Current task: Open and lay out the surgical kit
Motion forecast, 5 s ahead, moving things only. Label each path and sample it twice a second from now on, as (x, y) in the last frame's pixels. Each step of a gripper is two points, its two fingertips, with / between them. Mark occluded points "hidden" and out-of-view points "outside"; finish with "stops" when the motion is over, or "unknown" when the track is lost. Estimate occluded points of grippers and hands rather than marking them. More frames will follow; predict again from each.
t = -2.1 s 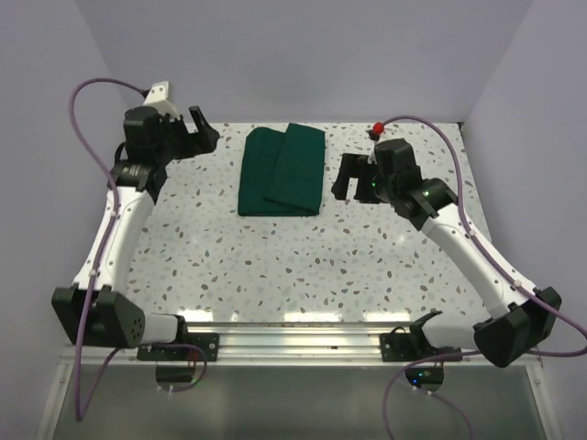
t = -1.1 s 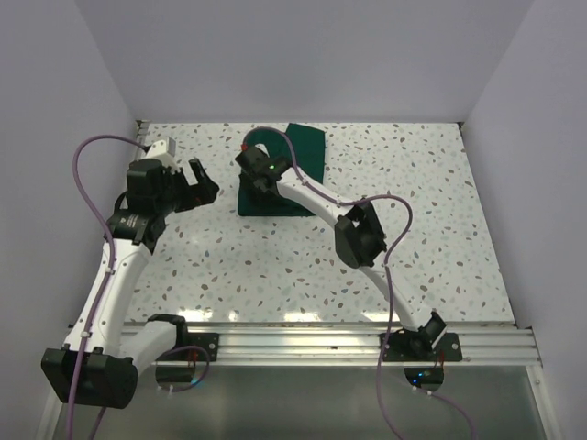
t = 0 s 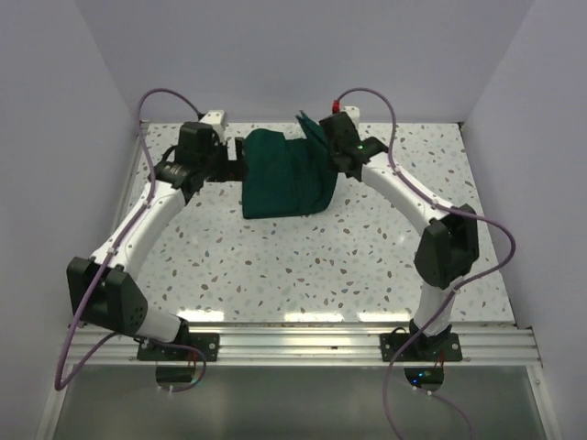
green surgical cloth: (289, 172) (311, 179) (311, 179) (306, 178) (283, 180) (283, 180) (283, 180) (283, 180) (283, 184) (279, 212) (283, 229)
robot's left gripper: (216, 170)/(247, 170) (275, 191)/(302, 202) (281, 202)/(290, 206) (260, 181)/(260, 181) (187, 190)/(218, 182) (189, 213)/(220, 205) (190, 212)/(221, 205) (183, 208)/(215, 201) (179, 188)/(211, 179) (180, 167)/(212, 157) (194, 171)/(225, 164)
robot's right gripper: (338, 164)/(338, 164) (366, 194)/(398, 195) (385, 184)/(417, 187) (371, 166)/(401, 168) (352, 146)/(379, 150) (364, 152)/(381, 157) (370, 156)/(372, 157) (368, 153)/(368, 153) (337, 170)/(337, 170) (378, 256)/(378, 256) (363, 249)/(397, 247)

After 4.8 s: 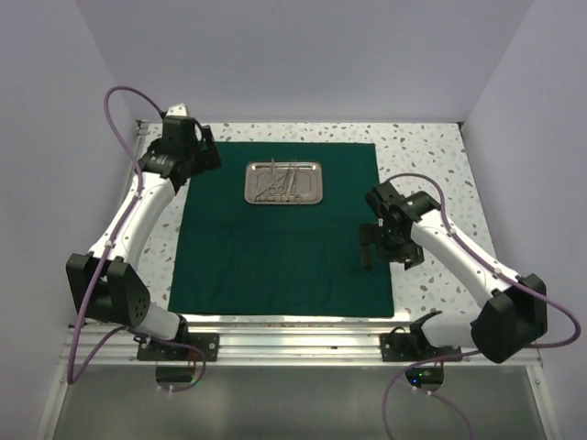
steel tray: (283, 182) (283, 182) (283, 182) (284, 182) (285, 182) (285, 182) (285, 182) (285, 182) (285, 184) (287, 207) (288, 239)
slim steel scalpel handle: (257, 182) (257, 182) (257, 182) (257, 182) (258, 182) (259, 182) (259, 182) (259, 182) (259, 184) (260, 207) (259, 239)
steel scissors: (270, 189) (270, 189) (270, 189) (270, 189) (271, 189) (271, 189) (271, 189) (271, 189) (271, 190) (272, 214) (276, 242)
steel scissors: (274, 178) (274, 178) (274, 178) (275, 178) (276, 178) (277, 178) (277, 178) (277, 178) (277, 179) (280, 202) (289, 229)
pointed steel tweezers: (291, 181) (291, 181) (291, 181) (291, 181) (293, 181) (293, 181) (293, 181) (293, 182) (294, 183) (295, 205) (300, 238)
long steel tweezers: (286, 168) (286, 168) (286, 168) (287, 168) (287, 168) (288, 168) (288, 168) (288, 168) (288, 169) (288, 192) (288, 223)
robot's left gripper: (183, 169)/(215, 160) (243, 161)/(269, 160) (259, 168)/(276, 168) (241, 170)/(252, 170) (230, 177)/(240, 177) (232, 188)/(245, 187) (232, 174)/(244, 173) (239, 187)/(248, 186) (247, 189)/(247, 189) (246, 211)/(246, 211) (242, 238)/(242, 238)
robot's right gripper: (369, 269)/(404, 267) (334, 200)/(366, 200) (336, 212)/(366, 210) (320, 178)/(338, 179) (324, 181)/(330, 181) (325, 182)/(327, 183) (325, 183)/(326, 183) (325, 183)/(325, 183) (326, 184)/(326, 184) (329, 207)/(329, 207) (331, 243)/(331, 243)

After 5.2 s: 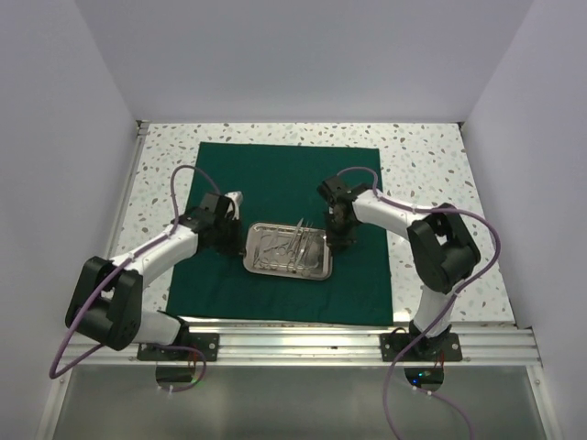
steel tray: (288, 250) (296, 257) (298, 259) (298, 259) (298, 259) (302, 257) (307, 255) stops
slim steel scalpel handle: (259, 249) (265, 257) (267, 258) (267, 258) (267, 258) (272, 254) (278, 242) (283, 210) (294, 176) stops
steel scissors: (278, 252) (283, 261) (284, 263) (284, 263) (284, 263) (289, 260) (294, 257) stops
steel scissors: (293, 238) (301, 246) (304, 248) (304, 248) (304, 248) (307, 246) (312, 244) stops
pointed steel tweezers: (302, 249) (309, 259) (311, 262) (311, 262) (311, 262) (315, 260) (320, 258) stops
long steel tweezers: (288, 234) (294, 240) (295, 242) (295, 242) (295, 242) (299, 240) (304, 238) stops
robot's left gripper: (244, 251)/(244, 251) (234, 242)/(251, 242) (259, 239)/(268, 240) (266, 248)/(275, 249) (269, 252)/(278, 252) (279, 243)/(281, 243) (284, 235)/(284, 235) (288, 202)/(288, 202) (299, 159)/(299, 159) (281, 159)/(304, 161) (278, 228)/(298, 234)
robot's right gripper: (334, 253)/(334, 253) (347, 254)/(375, 252) (346, 239)/(374, 237) (349, 242)/(376, 239) (355, 247)/(382, 242) (356, 246)/(382, 242) (357, 245)/(382, 241) (356, 242)/(379, 238) (357, 248)/(381, 244) (358, 255)/(381, 251) (356, 256)/(379, 253)

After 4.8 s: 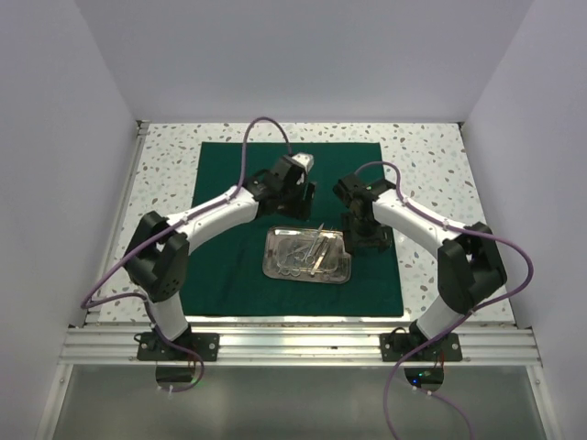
steel scissors: (294, 257) (294, 257) (294, 255) (293, 253) (300, 209) (265, 164) (237, 162) (241, 171) (250, 179) stops
long steel tweezers: (304, 238) (304, 238) (297, 238) (286, 237) stops
robot's left gripper: (287, 208)/(308, 213) (282, 237)/(300, 242) (297, 234)/(298, 234) (299, 232)/(299, 232) (303, 191)/(303, 191) (265, 141)/(265, 141) (238, 151)/(238, 151) (232, 145)/(232, 145) (241, 158)/(241, 158) (218, 147)/(232, 148) (246, 198)/(258, 200)
robot's right gripper: (355, 254)/(378, 252) (360, 258)/(383, 256) (362, 259)/(385, 257) (364, 257)/(387, 254) (364, 257)/(386, 254) (365, 257)/(387, 254) (364, 258)/(386, 255) (362, 254)/(382, 250) (363, 256)/(383, 252) (356, 251)/(377, 248) (326, 234)/(342, 236)

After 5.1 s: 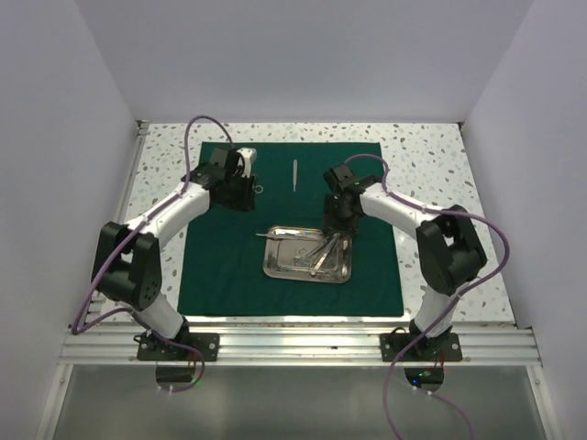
pointed steel tweezers: (322, 258) (328, 257) (327, 251) (316, 251) (316, 249) (313, 241) (317, 225) (338, 174) stops
robot's left gripper: (242, 205)/(254, 207) (232, 206)/(244, 209) (231, 211)/(243, 213) (230, 213)/(242, 216) (231, 214)/(243, 217) (231, 215)/(243, 217) (232, 215)/(242, 217) (266, 203)/(276, 206) (293, 203)/(303, 206) (298, 233)/(307, 237) (310, 234)/(318, 238)
robot's right gripper: (326, 235)/(340, 237) (329, 238)/(330, 238) (327, 222)/(328, 222) (303, 224)/(329, 229) (319, 232)/(340, 233) (328, 222)/(341, 223) (335, 226)/(335, 226) (340, 167)/(340, 167) (332, 171)/(355, 173) (352, 178)/(378, 182) (359, 188)/(387, 193)

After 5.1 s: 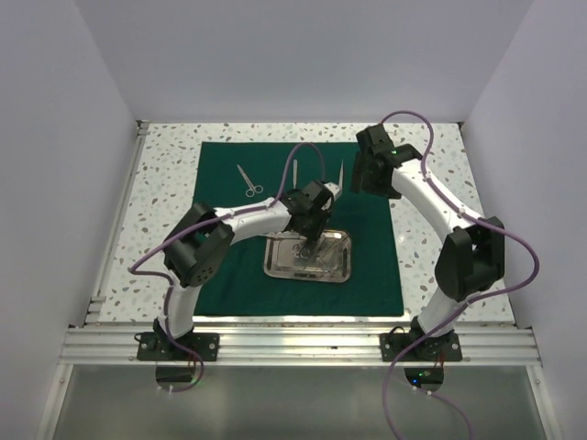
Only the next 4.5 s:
steel scissors: (307, 242) (307, 242) (282, 194) (248, 163) (245, 171) stops
robot's left gripper: (311, 233)/(319, 237) (315, 235)/(315, 235) (281, 160)/(281, 160) (250, 153)/(250, 153) (234, 179)/(252, 178) (234, 228)/(251, 220) (241, 238)/(260, 218) (259, 240)/(274, 216) (262, 248)/(275, 224) (256, 245)/(268, 221)
robot's right gripper: (360, 191)/(388, 195) (363, 190)/(391, 194) (359, 204)/(386, 208) (361, 208)/(389, 211) (361, 210)/(389, 213) (362, 213)/(390, 216) (350, 223)/(378, 225) (352, 236)/(381, 236) (339, 248)/(368, 242) (338, 253)/(367, 245)

